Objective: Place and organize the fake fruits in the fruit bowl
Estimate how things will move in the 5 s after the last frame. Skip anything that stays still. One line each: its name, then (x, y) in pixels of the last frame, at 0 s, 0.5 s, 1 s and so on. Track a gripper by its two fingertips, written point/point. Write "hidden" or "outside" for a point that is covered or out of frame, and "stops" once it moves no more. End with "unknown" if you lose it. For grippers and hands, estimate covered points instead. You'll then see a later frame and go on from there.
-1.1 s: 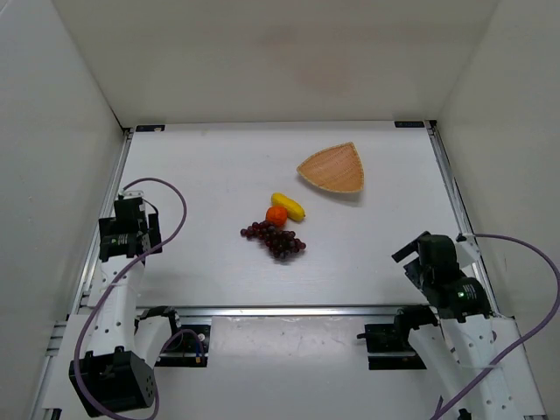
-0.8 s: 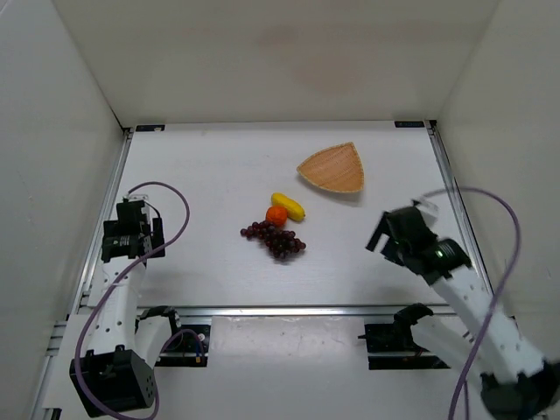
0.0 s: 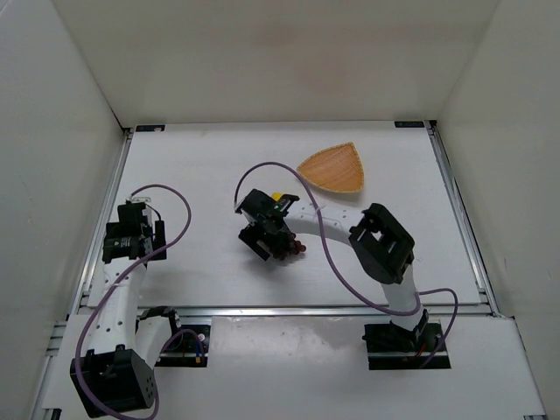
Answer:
dark red grape bunch: (274, 240) (280, 236) (326, 163) (339, 161) stops
round orange: hidden hidden (274, 219) (274, 219) (274, 220) (275, 219) (281, 198) hidden (317, 166) (317, 166) hidden
robot's left gripper: (120, 256)/(153, 253) (121, 257)/(154, 254) (151, 216)/(181, 224) (230, 188)/(253, 205) (271, 211)/(287, 234) (269, 215)/(280, 231) (278, 185)/(290, 203) (318, 138)/(333, 153) (309, 144)/(328, 161) (287, 135)/(309, 152) (169, 152)/(198, 159)
robot's right gripper: (265, 254)/(283, 234) (271, 244)/(274, 240) (321, 151)/(327, 151) (335, 154)/(358, 156) (346, 141)/(373, 145) (354, 154)/(382, 159) (357, 148)/(385, 155) (376, 154)/(402, 166) (380, 152)/(406, 164) (341, 164)/(369, 161) (279, 208)/(300, 196)

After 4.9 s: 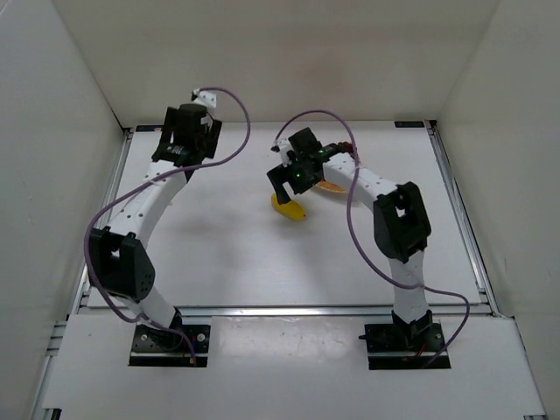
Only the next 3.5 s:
oblong yellow fruit: (288, 207) (286, 208) (336, 172) (352, 170) (354, 172) stops
robot's left gripper: (173, 136)/(204, 144) (153, 172)/(184, 177) (155, 178)/(186, 182) (155, 179)/(186, 183) (155, 180)/(186, 184) (141, 180)/(172, 182) (111, 217)/(143, 212) (109, 219)/(141, 213)
robot's right gripper: (280, 202)/(300, 189) (282, 213)/(291, 208) (350, 162)/(360, 171) (351, 165)/(360, 175) (344, 163)/(362, 178) (398, 157)/(420, 178) (403, 202)/(424, 224) (404, 200)/(425, 223)

